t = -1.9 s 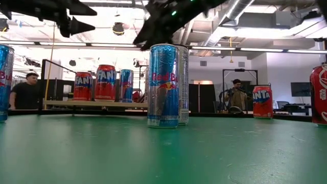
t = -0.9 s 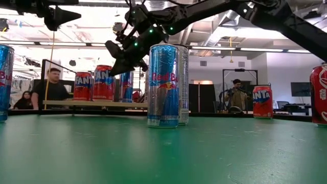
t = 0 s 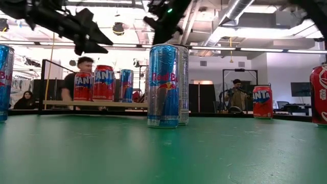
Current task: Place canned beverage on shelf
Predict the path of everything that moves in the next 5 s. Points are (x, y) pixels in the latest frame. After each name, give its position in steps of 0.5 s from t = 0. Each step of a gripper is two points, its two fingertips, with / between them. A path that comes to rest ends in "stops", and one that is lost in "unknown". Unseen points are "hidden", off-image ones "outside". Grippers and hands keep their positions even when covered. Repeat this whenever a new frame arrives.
red Fanta can: (104, 83) (104, 83) (104, 83) (97, 83) (91, 83) (85, 82) (83, 83) (81, 83) (77, 83) (72, 83) (72, 83)
robot's left gripper: (110, 52)/(115, 46) (121, 59)/(123, 59) (123, 72)/(123, 72) (110, 76)/(110, 76) (106, 64)/(106, 64) (102, 70)/(102, 70) (99, 74)/(99, 74) (94, 73)/(94, 73) (90, 73)/(90, 73) (83, 73)/(83, 73) (78, 66)/(78, 66)
robot's right gripper: (155, 47)/(155, 47) (179, 41)/(179, 41) (177, 42)/(178, 42) (177, 42)/(178, 42) (179, 44)/(179, 44) (177, 43)/(178, 43) stops

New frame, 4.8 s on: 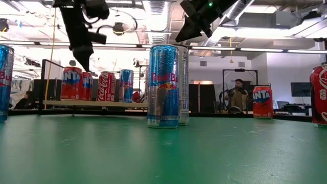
robot's left gripper: (89, 70)/(89, 70) (68, 67)/(68, 67) (68, 74)/(68, 74) (70, 75)/(70, 75) (67, 75)/(67, 75) (69, 79)/(69, 79) (70, 78)/(70, 78) (71, 77)/(71, 77) (85, 47)/(85, 47) outside outside
robot's right gripper: (176, 41)/(176, 41) (176, 41)/(176, 41) (175, 40)/(175, 40) (175, 40)/(175, 40) (175, 40)/(175, 40) (175, 39)/(175, 39) (175, 39)/(175, 39) (176, 41)/(176, 41) (189, 38)/(190, 38) (192, 31)/(192, 32) (186, 24)/(186, 24)

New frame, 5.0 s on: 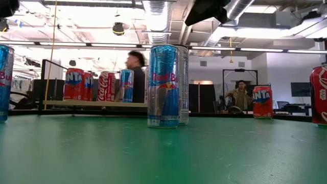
robot's right gripper: (186, 24)/(186, 24) (184, 27)/(184, 27) (184, 25)/(184, 26) (183, 23)/(183, 23) (183, 22)/(184, 22) (183, 22)/(184, 22) (182, 20)/(183, 20) (182, 20)/(183, 20) (181, 17)/(181, 17) stops

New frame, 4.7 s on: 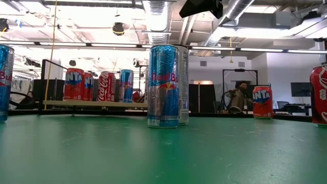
red Coca-Cola can: hidden hidden (1, 37) (68, 41) (100, 57) (104, 69) (102, 80) (100, 82) (98, 83) stops
robot's left gripper: outside outside outside (92, 18)/(71, 12) (106, 47)/(98, 43) (107, 59)/(102, 55) (104, 72)/(100, 69) (104, 72)/(100, 68) (104, 72)/(99, 68) (103, 67)/(99, 63) (101, 53)/(95, 46)
robot's right gripper: (181, 16)/(181, 16) (181, 16)/(181, 16) (181, 16)/(181, 16) (181, 16)/(181, 16) (180, 20)/(180, 21) (178, 34)/(178, 34) stops

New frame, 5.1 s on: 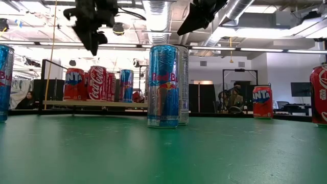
robot's left gripper: (95, 58)/(91, 55) (93, 68)/(93, 68) (93, 69)/(93, 69) (92, 74)/(92, 74) (93, 73)/(93, 73) (72, 31)/(72, 31) (13, 31)/(8, 28) (28, 38)/(3, 20) (20, 48)/outside (12, 59)/outside (13, 70)/outside
robot's right gripper: (177, 34)/(178, 34) (177, 33)/(177, 34) (177, 34)/(177, 34) (177, 34)/(177, 34) (177, 34)/(177, 34) (176, 28)/(176, 28) (174, 26)/(174, 26) stops

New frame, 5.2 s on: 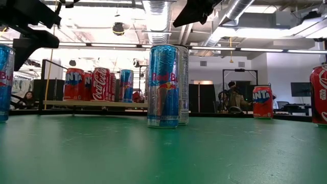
blue Red Bull can: (3, 83) (44, 62) (95, 67) (117, 76) (118, 82) stops
robot's left gripper: (13, 70)/outside (60, 49)/(39, 43) (124, 50)/(116, 48) (121, 74)/(115, 72) (122, 76)/(115, 74) (129, 67)/(122, 64) (124, 35)/(118, 25) (118, 53)/(113, 52) (114, 54)/(119, 54) (119, 56)/(124, 52) (118, 56)/(126, 52)

